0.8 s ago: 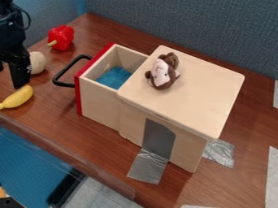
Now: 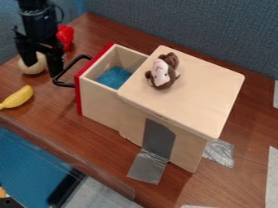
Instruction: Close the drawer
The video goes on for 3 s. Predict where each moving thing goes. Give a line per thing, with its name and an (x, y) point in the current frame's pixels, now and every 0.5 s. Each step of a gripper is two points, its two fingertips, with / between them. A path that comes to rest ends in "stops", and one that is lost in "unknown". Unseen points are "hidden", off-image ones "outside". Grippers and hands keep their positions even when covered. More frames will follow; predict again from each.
wooden drawer with red front: (116, 88) (116, 88) (116, 88) (143, 99) (158, 105) (159, 106) (160, 106)
black robot gripper: (30, 65)/(56, 76) (46, 70)/(64, 78) (62, 76)/(72, 80) (87, 83)/(94, 86) (102, 88)/(109, 90) (95, 77)/(112, 85) (91, 70)/(115, 82)

